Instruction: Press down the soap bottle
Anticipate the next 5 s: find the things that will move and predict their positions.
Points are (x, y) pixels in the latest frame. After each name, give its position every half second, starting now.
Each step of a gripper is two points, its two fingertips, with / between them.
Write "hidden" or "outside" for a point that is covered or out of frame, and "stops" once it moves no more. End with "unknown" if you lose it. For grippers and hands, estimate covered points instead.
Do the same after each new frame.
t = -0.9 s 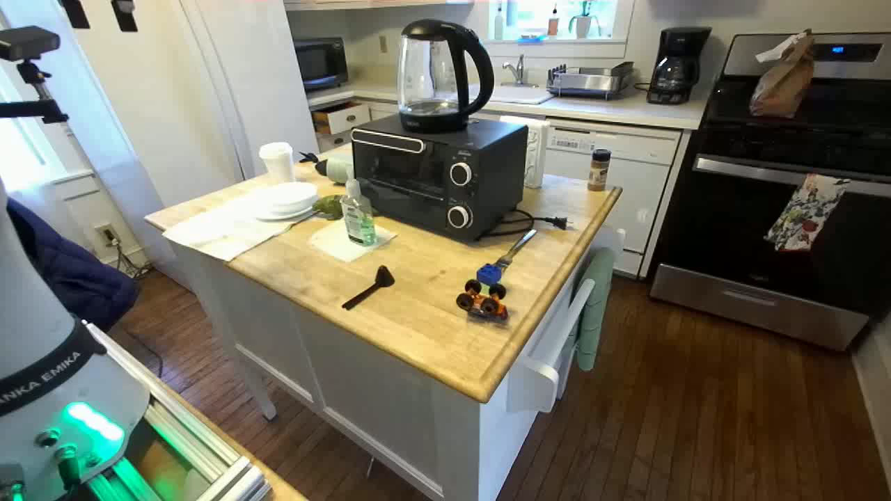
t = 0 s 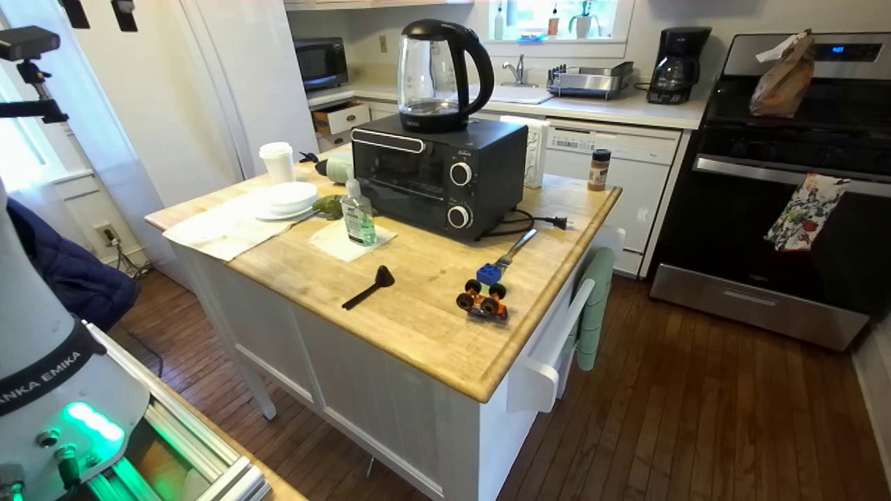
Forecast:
gripper: (130, 29)/(87, 27) (158, 44)/(126, 47) (217, 120)/(205, 119) (225, 144)/(220, 140) (247, 176)/(257, 168) (272, 192)/(296, 181) (289, 171)/(325, 163) (307, 160)/(327, 157) (330, 154)/(330, 154) (336, 153)/(337, 153) (341, 160)/(342, 160)

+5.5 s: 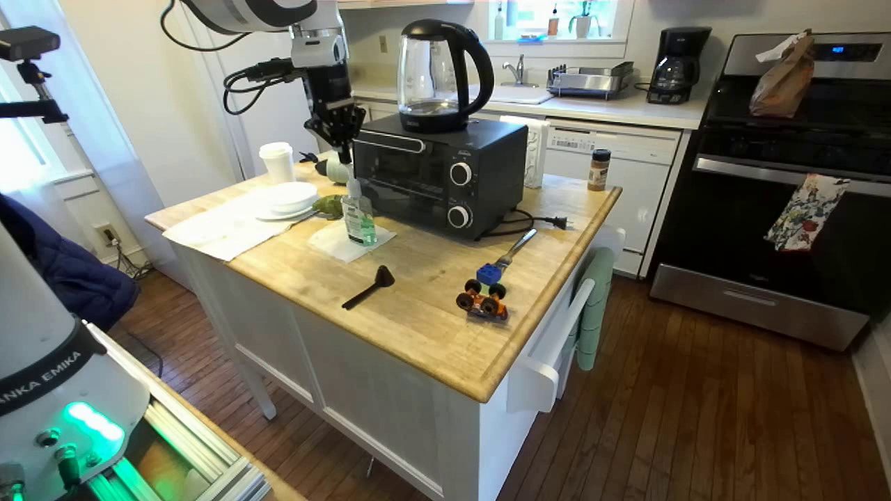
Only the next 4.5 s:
gripper: (347, 162)/(347, 162) (346, 163)/(346, 163) (345, 165)/(345, 165) (345, 166)/(345, 166) (345, 166)/(345, 166) (346, 165)/(346, 165) (351, 160)/(351, 160) (348, 149)/(362, 141) (346, 126)/(359, 110) (336, 112)/(334, 98)

